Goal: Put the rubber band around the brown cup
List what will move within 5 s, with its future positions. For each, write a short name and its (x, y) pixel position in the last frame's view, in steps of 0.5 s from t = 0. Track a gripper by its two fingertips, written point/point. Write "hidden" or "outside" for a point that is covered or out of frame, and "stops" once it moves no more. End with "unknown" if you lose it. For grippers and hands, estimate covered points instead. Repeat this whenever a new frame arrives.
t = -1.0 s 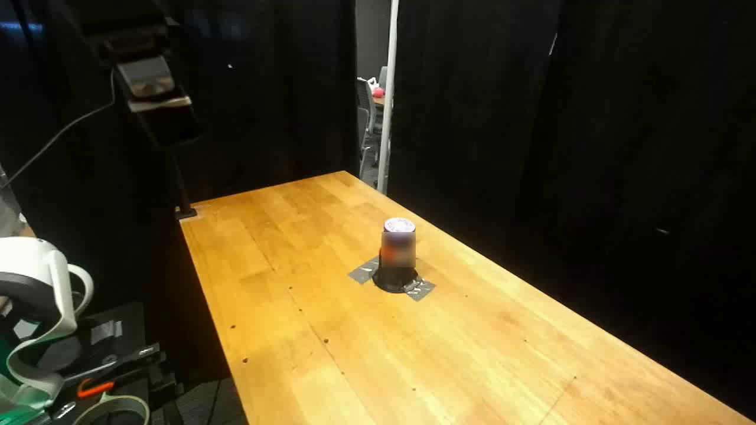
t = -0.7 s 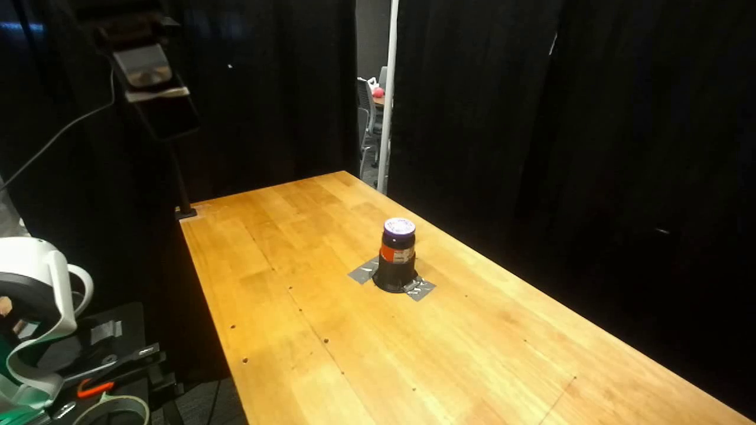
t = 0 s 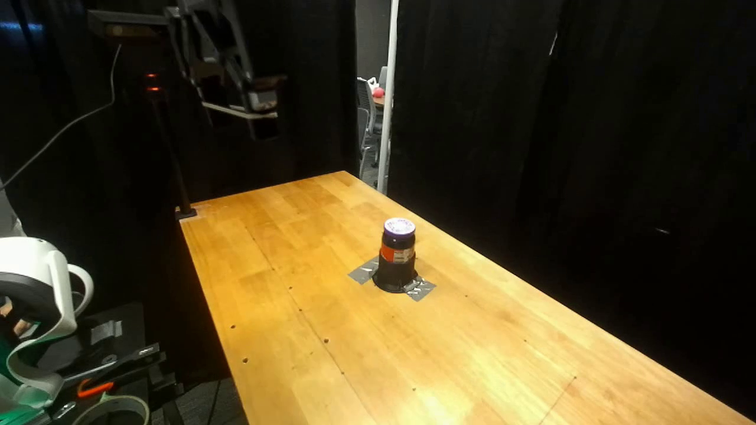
beige rubber band: (240, 111) (307, 147) (372, 171) (397, 190) (410, 207) (413, 219) (408, 227) (402, 230) (394, 234) stops
gripper: (268, 139)/(227, 128) (333, 173)/(293, 156) (390, 189)/(357, 174) (413, 207)/(384, 192) (425, 222)/(396, 206) (429, 238)/(401, 221) (424, 244)/(396, 226) (415, 247)/(388, 228) (404, 253)/(377, 231) (393, 263)/(368, 241) (387, 259)/(377, 250)

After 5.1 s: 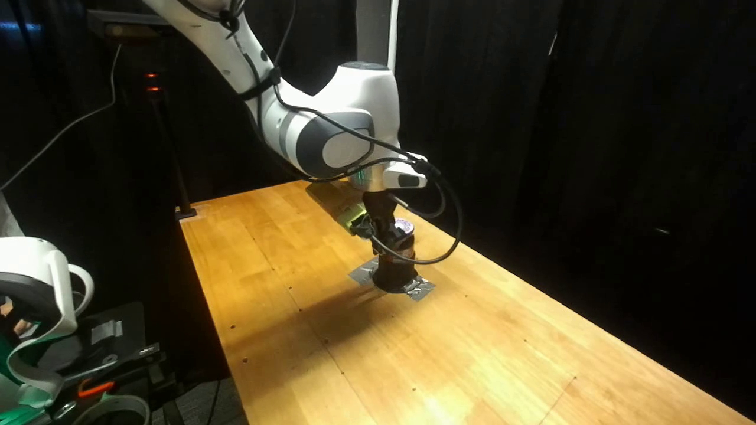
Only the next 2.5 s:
gripper: (383, 258)/(377, 252) (379, 246)/(377, 245) (374, 240)/(373, 239) (378, 241)/(376, 238) (379, 238)/(376, 235) (381, 234)/(378, 229)

